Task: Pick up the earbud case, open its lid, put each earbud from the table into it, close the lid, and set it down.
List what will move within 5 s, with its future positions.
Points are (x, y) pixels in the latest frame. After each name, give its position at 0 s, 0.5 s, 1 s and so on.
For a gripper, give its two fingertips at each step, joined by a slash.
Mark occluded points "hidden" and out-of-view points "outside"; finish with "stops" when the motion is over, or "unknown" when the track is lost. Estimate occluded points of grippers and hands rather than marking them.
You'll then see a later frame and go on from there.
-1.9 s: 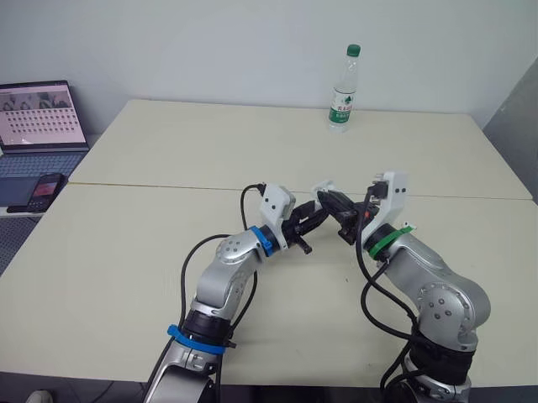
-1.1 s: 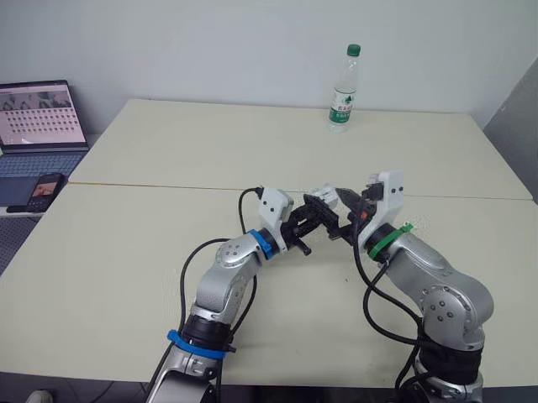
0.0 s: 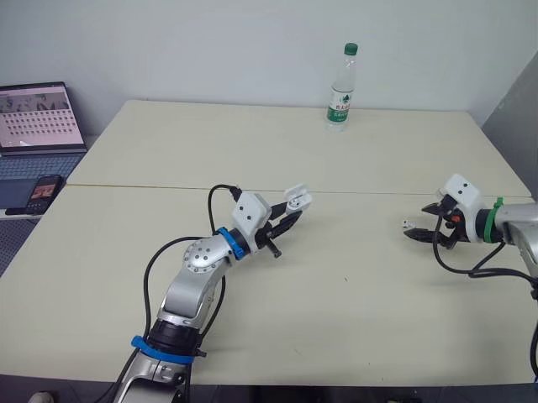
white earbud case: (298, 199) (297, 201) (296, 203) (295, 207) (297, 214) (299, 218) (298, 220) (298, 219) (299, 217) (313, 220) (326, 203)
white earbud: (295, 203) (293, 205) (292, 207) (291, 212) (293, 218) (295, 221) (294, 223) (294, 222) (295, 219) (308, 222) (321, 204)
white earbud: (409, 225) (409, 225) (411, 231) (423, 260) (435, 290) (435, 290) hidden (435, 290) hidden (377, 234) (355, 166)
left gripper: (292, 202)/(303, 211) (291, 204)/(302, 213) (290, 206)/(301, 215) (289, 211)/(299, 219) (291, 217)/(301, 226) (293, 220)/(303, 229) (293, 222)/(303, 231) (292, 221)/(302, 231) (293, 219)/(303, 228) (306, 221)/(316, 232) (319, 207)/(330, 217)
right gripper: (403, 233)/(421, 209) (402, 231)/(412, 216) (406, 236)/(411, 227) (420, 264)/(424, 256) (432, 300)/(439, 284) (426, 303)/(443, 281) (419, 296)/(438, 281) (421, 298)/(437, 284) (421, 289)/(425, 284) (369, 239)/(377, 230) (344, 170)/(353, 163)

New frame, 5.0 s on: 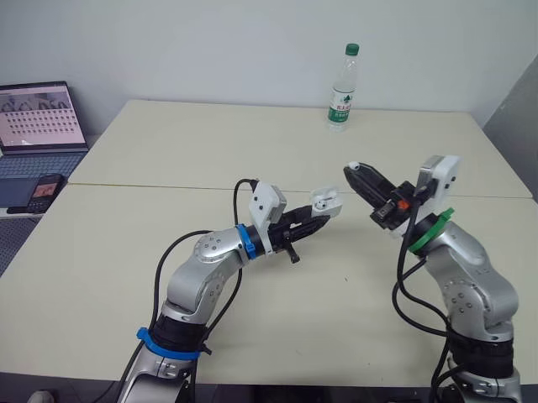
white earbud: (355, 166) (343, 183) (333, 197) (332, 200) (332, 201) (332, 201) stops
right gripper: (344, 170)/(353, 163) (335, 186)/(344, 179) (327, 203)/(339, 191) (321, 213)/(351, 186) (334, 206)/(363, 183) (346, 200)/(375, 181) (342, 202)/(371, 181) (337, 205)/(365, 182) stops

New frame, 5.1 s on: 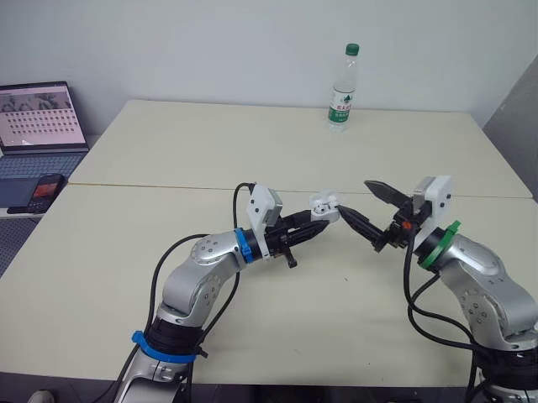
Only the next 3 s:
white earbud case: (324, 208) (321, 214) (322, 228) (322, 239) (321, 243) (326, 261) (320, 262)
white earbud: (319, 209) (316, 214) (315, 226) hidden hidden hidden hidden
white earbud: (332, 206) (330, 212) (331, 226) hidden hidden hidden hidden
left gripper: (318, 212)/(330, 222) (314, 216)/(325, 226) (316, 230)/(324, 242) (316, 237)/(322, 250) (315, 240)/(321, 252) (320, 258)/(328, 268) (310, 255)/(328, 273)
right gripper: (336, 206)/(364, 181) (352, 191)/(377, 170) (343, 211)/(353, 203) (333, 221)/(336, 218) (347, 230)/(350, 226) (375, 259)/(378, 257) (384, 269)/(387, 267)

